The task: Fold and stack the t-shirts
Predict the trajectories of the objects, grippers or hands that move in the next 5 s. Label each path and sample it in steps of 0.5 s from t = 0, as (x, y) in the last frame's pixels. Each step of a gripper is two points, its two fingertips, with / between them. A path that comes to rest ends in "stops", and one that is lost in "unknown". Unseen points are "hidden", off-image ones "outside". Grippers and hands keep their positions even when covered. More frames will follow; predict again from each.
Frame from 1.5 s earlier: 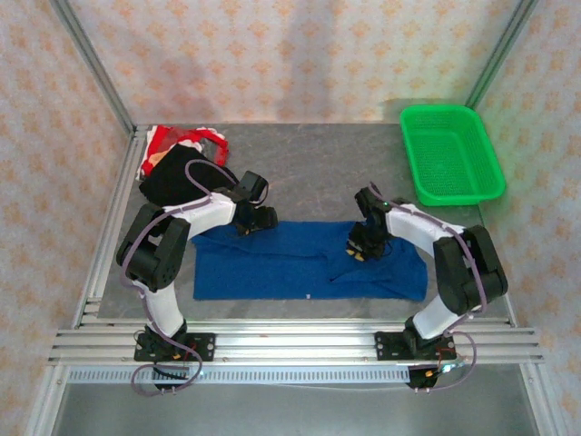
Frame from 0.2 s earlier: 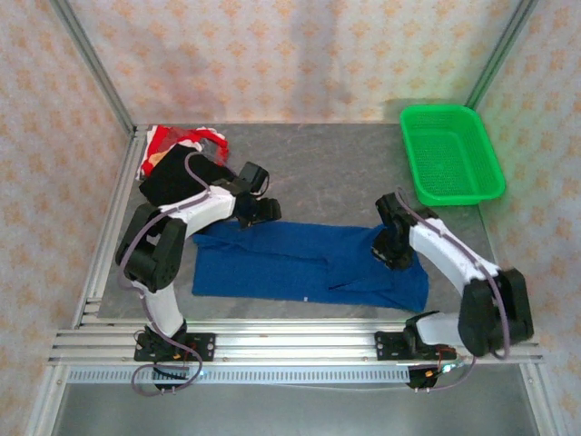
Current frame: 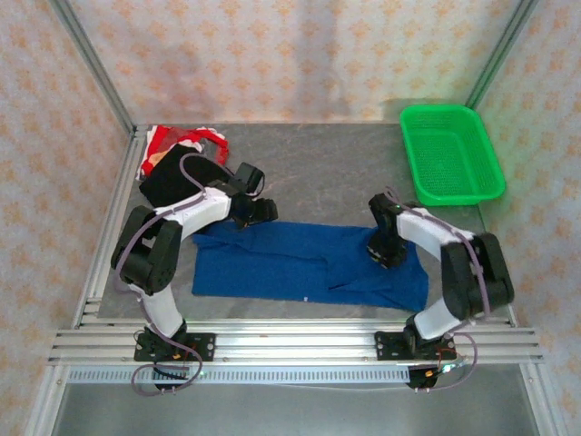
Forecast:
blue printed t-shirt: (310, 263) (307, 254) (303, 246) (300, 238) (302, 238) (304, 237) (307, 237) (308, 239) stops
robot's left gripper: (252, 221)/(272, 216) (233, 230)/(252, 223) (233, 226)/(252, 218) (231, 229)/(251, 221) (229, 230)/(249, 222) (229, 230)/(249, 223) (233, 211)/(254, 204) (237, 227)/(257, 221) (236, 243)/(256, 236) (236, 242)/(256, 234) (234, 200)/(257, 192)
robot's right gripper: (379, 260)/(384, 264) (355, 202)/(360, 205) (344, 193)/(352, 197) (341, 223)/(348, 226) (355, 244)/(362, 248) (367, 250)/(374, 253) (364, 215)/(369, 217) (366, 236)/(371, 238) (380, 250)/(385, 252) (398, 260)/(403, 262) (380, 225)/(393, 235)

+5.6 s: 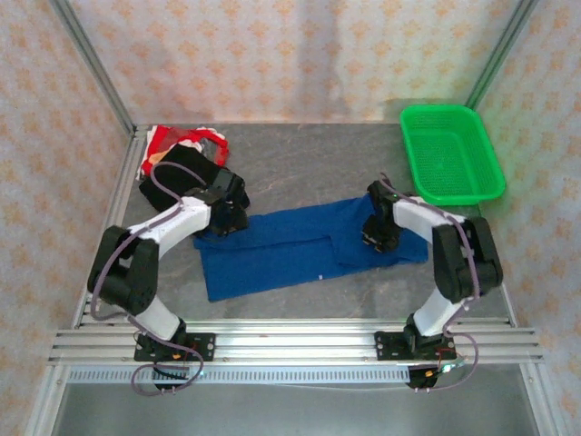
blue printed t-shirt: (310, 243) (297, 217) (302, 209) (312, 205) (322, 202) (323, 202) (323, 202) (323, 208) (320, 209) (320, 192) (318, 184)
robot's left gripper: (229, 228)/(242, 224) (234, 242)/(242, 240) (287, 246)/(298, 240) (286, 225)/(303, 213) (262, 255)/(276, 249) (267, 260)/(281, 253) (281, 271)/(289, 267) (285, 281)/(285, 281) (282, 285)/(282, 285) (287, 206)/(287, 206) (289, 182)/(289, 182)
robot's right gripper: (370, 242)/(376, 246) (357, 188)/(364, 193) (341, 142)/(350, 151) (340, 153)/(354, 164) (329, 249)/(343, 259) (346, 270)/(360, 281) (345, 278)/(353, 285) (348, 280)/(348, 280) (351, 286)/(351, 286) (353, 213)/(353, 213) (353, 184)/(353, 184)

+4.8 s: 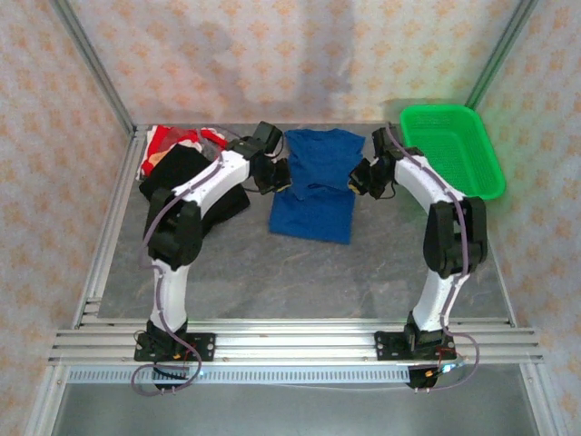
blue printed t-shirt: (318, 185) (318, 182) (319, 180) (319, 180) (319, 180) (321, 184) (318, 213) (319, 217) (319, 218) (317, 210) (317, 206)
robot's left gripper: (287, 185)/(287, 185) (290, 177)/(298, 173) (281, 139)/(293, 125) (259, 204)/(273, 195) (261, 215)/(273, 207) (277, 208)/(277, 208) (271, 246)/(271, 246) (272, 231)/(272, 231) (282, 188)/(282, 188) (289, 178)/(291, 176) (255, 168)/(271, 156)
robot's right gripper: (352, 188)/(352, 188) (348, 179)/(355, 187) (367, 143)/(373, 159) (336, 214)/(345, 229) (330, 221)/(338, 234) (333, 222)/(333, 222) (340, 255)/(340, 256) (345, 242)/(345, 243) (355, 210)/(355, 210) (352, 187)/(358, 200) (361, 155)/(371, 176)

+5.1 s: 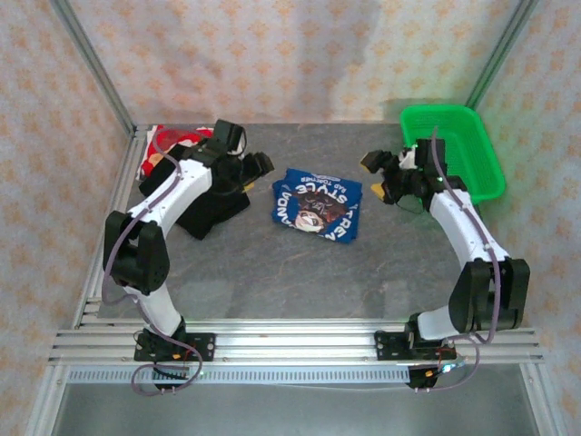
blue printed t-shirt: (317, 205) (317, 205) (318, 206) (315, 203) (269, 184) (236, 177) (221, 177) (205, 178) (194, 179) (191, 180) (189, 181)
robot's left gripper: (253, 181)/(270, 170) (273, 202)/(289, 193) (290, 201)/(305, 196) (297, 198)/(298, 198) (261, 157)/(263, 158) (234, 153)/(236, 154) (203, 161)/(205, 162) (198, 168)/(199, 168) (155, 161)/(173, 159) (128, 179)/(148, 163) (126, 188)/(142, 168)
robot's right gripper: (361, 165)/(372, 186) (342, 195)/(356, 214) (345, 189)/(358, 208) (346, 189)/(360, 211) (346, 190)/(360, 212) (346, 190)/(359, 212) (345, 189)/(358, 212) (338, 188)/(352, 213) (280, 213)/(298, 234) (228, 202)/(245, 223) (207, 191)/(223, 213)

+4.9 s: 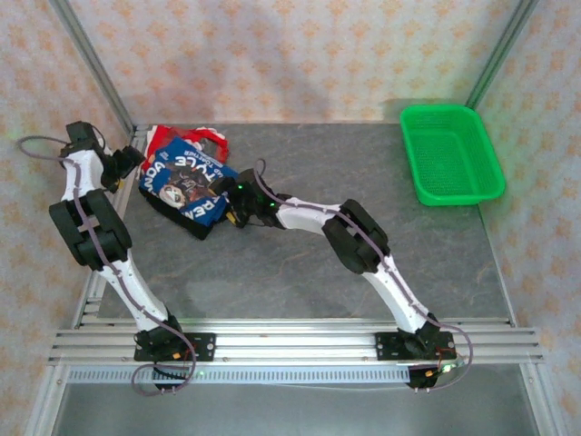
blue printed t-shirt: (189, 181) (194, 179) (222, 177) (237, 179) (237, 179) (238, 179) (240, 178) (248, 177) (246, 180) (250, 187) (254, 195)
folded black t-shirt: (192, 190) (197, 189) (224, 188) (240, 189) (240, 189) (240, 189) (242, 188) (250, 187) (249, 190) (253, 198) (256, 205)
robot's left gripper: (123, 182)/(140, 163) (122, 182)/(139, 162) (141, 185)/(160, 168) (177, 185)/(196, 170) (184, 192)/(205, 180) (192, 195)/(212, 183) (208, 190)/(213, 186) (215, 173)/(215, 173) (213, 188)/(214, 188) (208, 215)/(221, 206) (208, 216)/(223, 204)
robot's right gripper: (211, 191)/(227, 214) (216, 199)/(222, 207) (258, 193)/(260, 194) (261, 191)/(280, 194) (250, 166)/(277, 172) (249, 178)/(276, 185) (248, 174)/(275, 181) (255, 174)/(282, 182) (259, 174)/(285, 183) stops

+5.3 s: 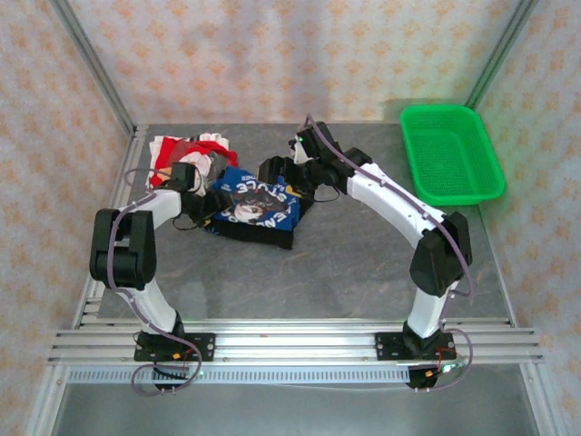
blue printed t-shirt: (256, 200) (260, 196) (263, 193) (258, 183) (234, 156) (208, 145) (196, 149) (186, 157) stops
folded black t-shirt: (259, 210) (263, 207) (267, 203) (260, 197) (233, 172) (208, 161) (198, 164) (192, 170) stops
robot's left gripper: (215, 216)/(231, 206) (232, 212)/(234, 211) (230, 198)/(232, 197) (228, 173)/(230, 172) (209, 143)/(211, 143) (179, 132)/(182, 131) (151, 173)/(153, 172) (120, 168)/(139, 144) (153, 191)/(182, 175) (158, 216)/(190, 205) (171, 210)/(203, 205)
robot's right gripper: (261, 180)/(286, 190) (262, 178)/(287, 187) (266, 180)/(291, 190) (267, 179)/(292, 189) (269, 183)/(294, 193) (271, 181)/(296, 192) (269, 181)/(294, 194) (276, 187)/(302, 199) (396, 218)/(425, 236) (411, 224)/(441, 240) (403, 200)/(433, 211)

